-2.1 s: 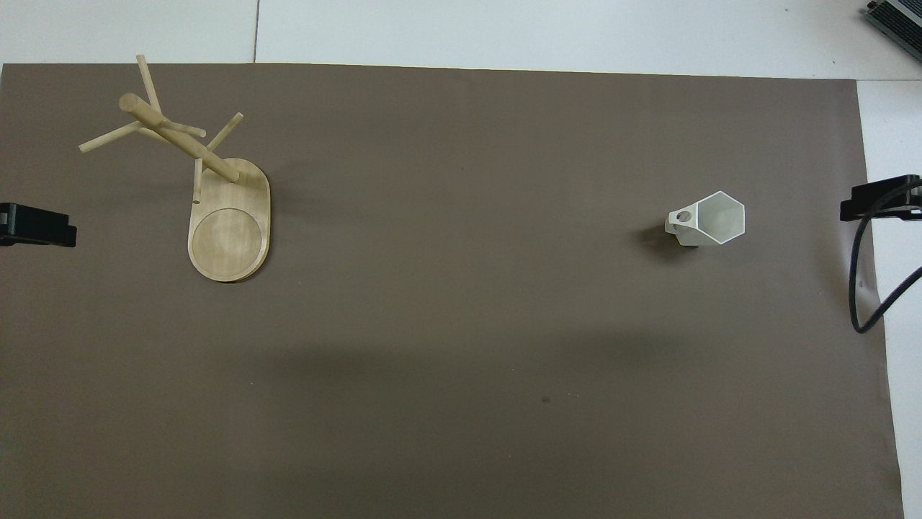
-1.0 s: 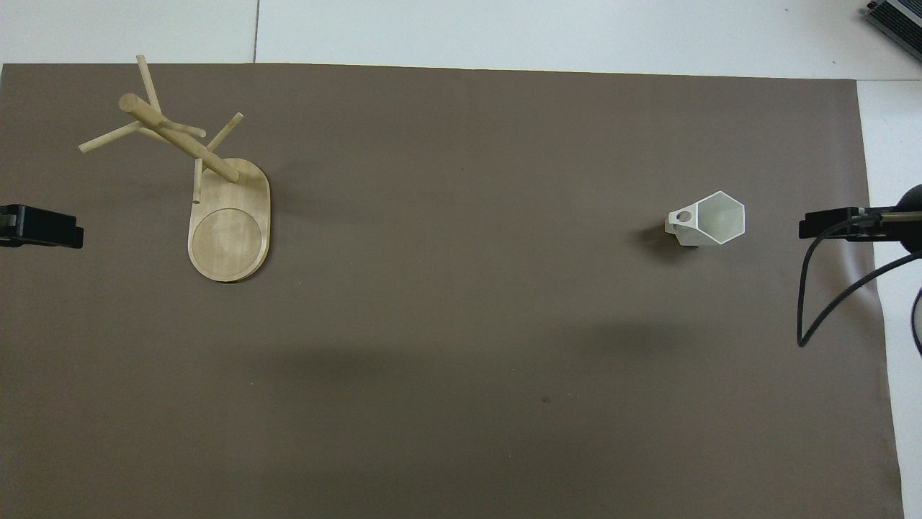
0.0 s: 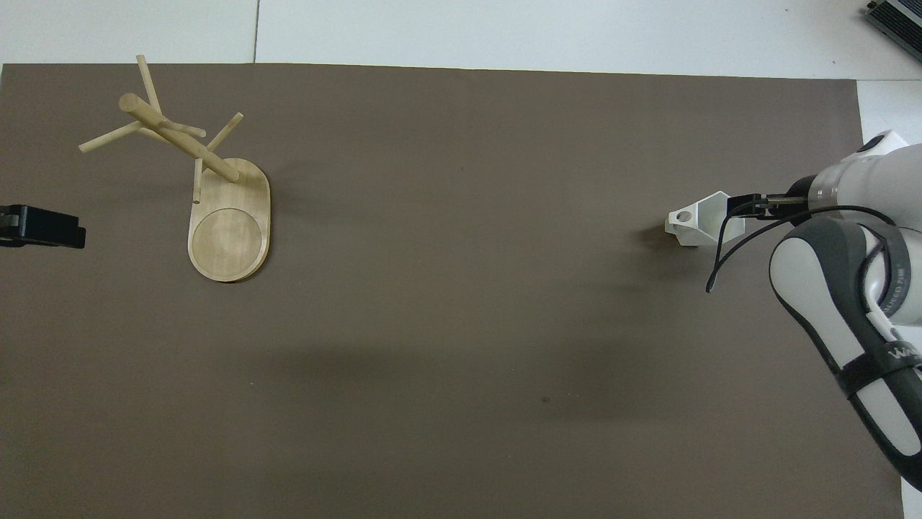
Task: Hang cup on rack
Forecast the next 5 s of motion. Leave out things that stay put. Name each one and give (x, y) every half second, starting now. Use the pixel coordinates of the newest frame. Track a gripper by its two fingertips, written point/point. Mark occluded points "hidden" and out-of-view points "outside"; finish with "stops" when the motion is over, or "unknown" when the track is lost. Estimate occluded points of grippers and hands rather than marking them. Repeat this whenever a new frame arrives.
white hexagonal cup: (707, 219) (707, 219) (707, 219) (707, 219) (708, 219) (691, 216) (629, 206) (542, 198) (471, 201) (434, 227) (381, 246)
robot's left gripper: (72, 237)/outside (75, 237)/outside (76, 237)/outside (77, 237)/outside (80, 237)/outside (80, 237)/outside (80, 238)/outside (80, 238)/outside (85, 245)/outside (137, 271)/(77, 229) (215, 303)/(183, 239)
robot's right gripper: (787, 213)/(730, 211) (773, 215)/(719, 213) (761, 221)/(709, 217) (745, 223)/(715, 220) (730, 221)/(728, 221) (728, 226)/(726, 226) (669, 207)/(667, 207) (569, 195)/(567, 195) (500, 201)/(498, 201) (467, 227)/(465, 227) (416, 244)/(414, 244)

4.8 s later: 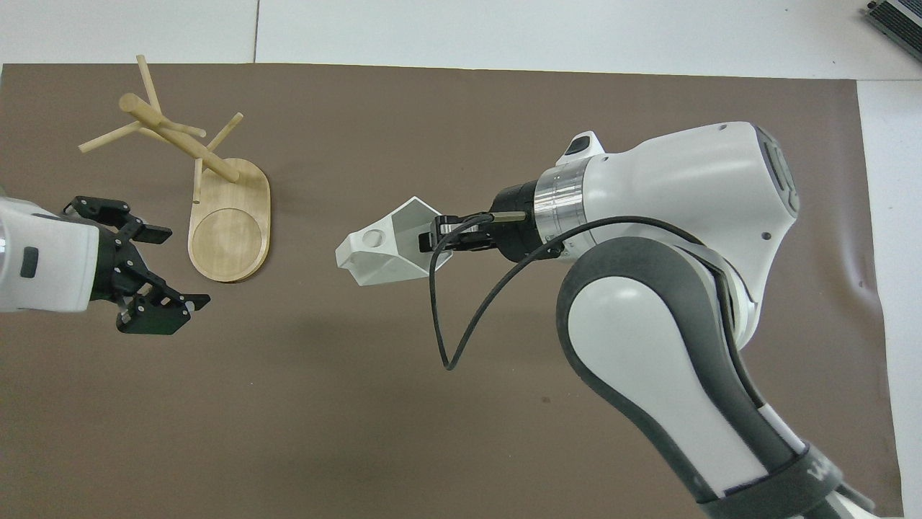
white hexagonal cup: (395, 244) (352, 251) (321, 257) (322, 257) (323, 257) (324, 255) (326, 258) (327, 259) (330, 259) (329, 257) (316, 248)
robot's left gripper: (193, 296)/(154, 236) (261, 312)/(233, 245) (307, 319)/(286, 252) (308, 317)/(290, 247) (312, 315)/(296, 243) (318, 310)/(302, 239) (321, 298)/(307, 243) (322, 298)/(308, 244) (326, 300)/(312, 246) (326, 299)/(310, 247) (316, 294)/(294, 248)
robot's right gripper: (432, 241)/(430, 241) (386, 253)/(384, 253) (355, 261)/(352, 261) (356, 260)/(353, 260) (356, 260)/(354, 260) (357, 259)/(355, 259) (359, 261)/(356, 261) (360, 262)/(358, 262) (371, 261)/(347, 257) (406, 252)/(346, 241) (514, 194)/(456, 179)

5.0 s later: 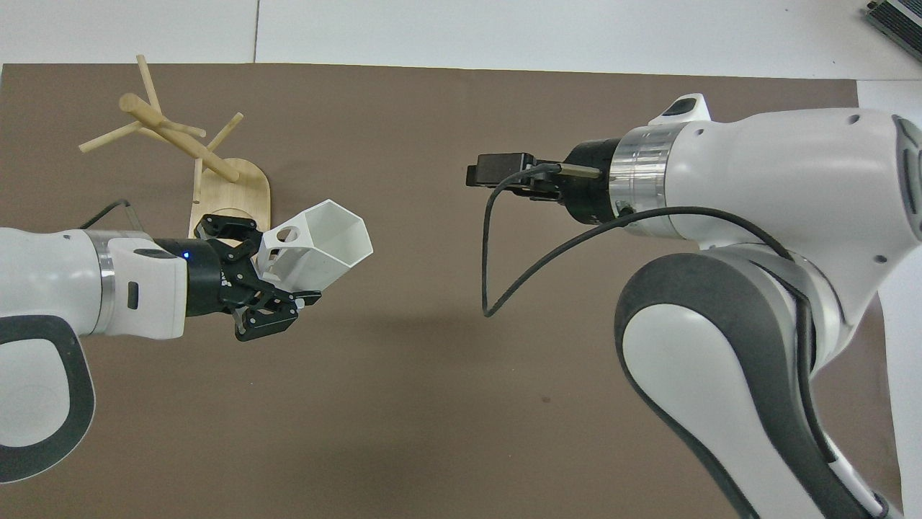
white hexagonal cup: (316, 248) (279, 217) (270, 192) (258, 166) (237, 160) (227, 161) (230, 155) (231, 148) (230, 144) (217, 141) (204, 136)
robot's left gripper: (316, 294)/(294, 248) (281, 263)/(244, 231) (290, 233)/(250, 210) (285, 203)/(242, 187) (260, 195)/(218, 186) (253, 190)/(212, 188) (259, 179)/(218, 177) (262, 171)/(221, 168) (257, 171)/(216, 171) (247, 165)/(210, 172) (237, 157)/(205, 171)
robot's right gripper: (514, 194)/(456, 179) (659, 186)/(598, 176) (791, 178)/(723, 172) (855, 191)/(784, 183) (875, 208)/(801, 199) (900, 218)/(824, 212) outside/(847, 217) outside/(844, 217) (904, 217)/(830, 214) stops

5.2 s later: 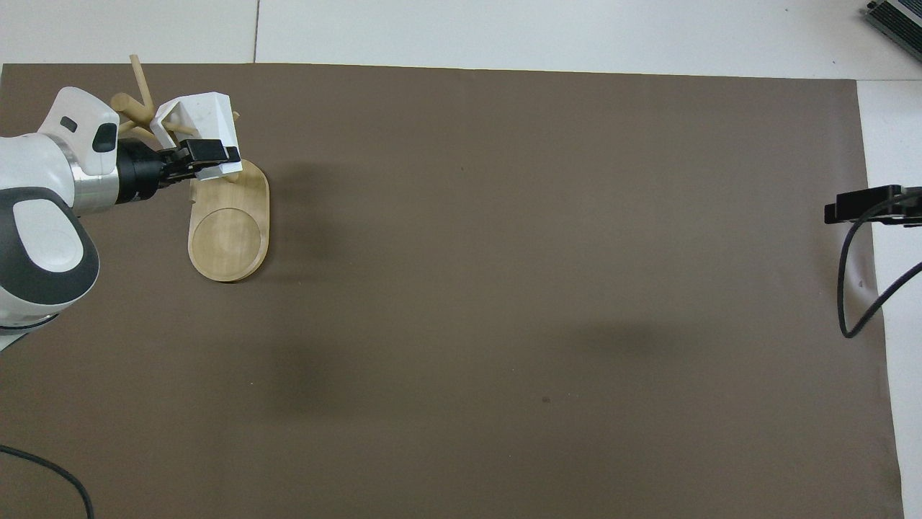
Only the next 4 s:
robot's left gripper: (232, 153)/(200, 168) (242, 155)/(202, 172) (227, 176)/(172, 178) (200, 223)/(134, 212) (185, 265)/(114, 249) (153, 264)/(74, 247) (137, 263)/(55, 251) (129, 263)/(44, 250) (124, 261)/(39, 249)

